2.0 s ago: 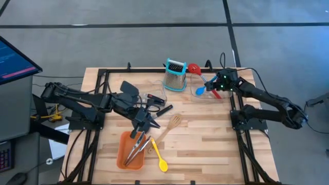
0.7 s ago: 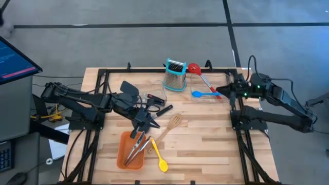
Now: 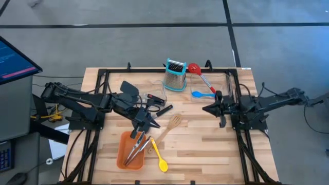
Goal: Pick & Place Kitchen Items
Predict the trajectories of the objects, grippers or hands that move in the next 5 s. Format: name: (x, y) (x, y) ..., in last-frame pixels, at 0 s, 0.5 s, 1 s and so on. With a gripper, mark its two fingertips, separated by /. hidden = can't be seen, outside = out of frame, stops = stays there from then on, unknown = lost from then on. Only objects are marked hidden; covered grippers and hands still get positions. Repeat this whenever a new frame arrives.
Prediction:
robot's left gripper: (160, 128)/(160, 128) (156, 138)/(156, 138) (166, 146)/(166, 147) (178, 138)/(178, 138) (174, 135)/(174, 135) (171, 137)/(171, 137) (175, 140)/(175, 140) (170, 152)/(170, 152) (164, 158)/(164, 158) (159, 151)/(158, 151) (158, 150)/(156, 153)
robot's right gripper: (202, 108)/(202, 108) (196, 119)/(196, 119) (191, 122)/(191, 122) (194, 121)/(194, 121) (198, 125)/(198, 125) stops

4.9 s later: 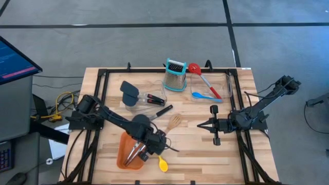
yellow spoon: (159, 156) (159, 156) (159, 156) (162, 154) (163, 153) (167, 148) (172, 129) (179, 108) (188, 102) (190, 104) (191, 105)
robot's left gripper: (158, 150)/(156, 152) (160, 148)/(156, 152) (158, 148)/(155, 153) (158, 149)/(156, 152) (157, 150)/(157, 150) (164, 149)/(164, 150) (167, 127)/(166, 127) (178, 104)/(178, 105) (186, 100)/(186, 100) (188, 103)/(188, 104) (189, 107)/(189, 108)
robot's right gripper: (197, 126)/(197, 126) (197, 126)/(197, 126) (197, 126)/(197, 126) (197, 126)/(197, 126) (197, 126)/(197, 126) (197, 126)/(197, 126) (197, 126)/(197, 126) (195, 120)/(195, 120) (192, 107)/(192, 107) (191, 106)/(192, 104) (190, 109)/(193, 101)

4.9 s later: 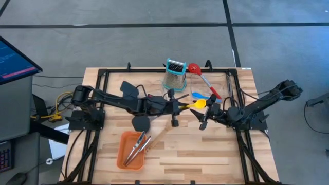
yellow spoon: (191, 105) (192, 106) (193, 107) (193, 107) (193, 107) (194, 104) (195, 101) (200, 93) stops
robot's left gripper: (189, 106)/(189, 106) (191, 109)/(191, 109) (191, 109)/(191, 110) (191, 110)/(191, 111) (192, 109)/(192, 111) (191, 107)/(192, 113) (175, 103)/(176, 108) (157, 103)/(157, 106) (157, 105)/(157, 106) stops
robot's right gripper: (190, 109)/(193, 101) (190, 109)/(192, 103) (191, 107)/(191, 106) (191, 108)/(191, 107) (191, 108)/(191, 107) (191, 107)/(191, 107) (193, 101)/(194, 101) (202, 86)/(202, 86) (202, 83)/(202, 83) (195, 89)/(195, 89) (203, 105)/(203, 105)

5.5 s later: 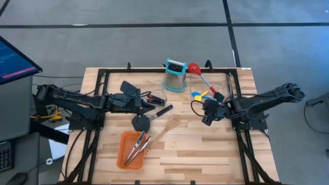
robot's right gripper: (202, 108)/(203, 105) (199, 107)/(202, 102) (199, 101)/(202, 96) (197, 104)/(201, 97) (196, 101)/(200, 95) (197, 96)/(200, 91) (199, 87)/(202, 84) (200, 94)/(202, 90) (204, 95)/(205, 92) (192, 101)/(193, 98) (187, 117)/(187, 115)

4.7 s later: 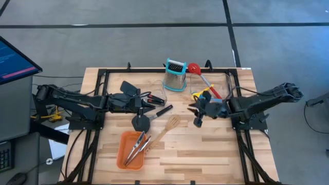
orange tray: (131, 151) (131, 151) (131, 151) (131, 151) (131, 151) (131, 151) (130, 151) (125, 156) (121, 163) stops
metal tongs: (137, 149) (137, 149) (137, 149) (137, 149) (137, 149) (137, 149) (135, 149) (130, 154) (126, 159) stops
robot's left gripper: (156, 107)/(156, 108) (156, 110)/(156, 110) (157, 121)/(157, 122) (162, 125)/(162, 125) (166, 122)/(166, 122) (160, 127)/(160, 127) (152, 134)/(152, 134) (144, 137)/(144, 137) (139, 139)/(139, 139) (149, 120)/(149, 120) (157, 117)/(157, 117)
robot's right gripper: (188, 108)/(189, 105) (188, 122)/(188, 120) (185, 125)/(185, 125) (185, 123)/(185, 123) stops

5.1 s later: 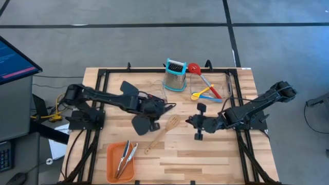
black spatula with red-trimmed handle: (139, 93) (139, 93) (139, 93) (139, 93) (139, 93) (139, 93) (139, 93) (137, 93) (134, 97) stops
black spatula with red-trimmed handle: (140, 100) (140, 100) (140, 100) (140, 100) (140, 100) (140, 100) (140, 100) (139, 101) (136, 104) stops
robot's left gripper: (159, 117)/(159, 117) (159, 111)/(159, 111) (162, 110)/(162, 110) (157, 111)/(158, 113) (157, 112)/(158, 117) (157, 115)/(159, 120) (156, 115)/(157, 121) (151, 116)/(152, 121) (151, 122)/(152, 127) (152, 120)/(153, 126) (152, 115)/(154, 120)

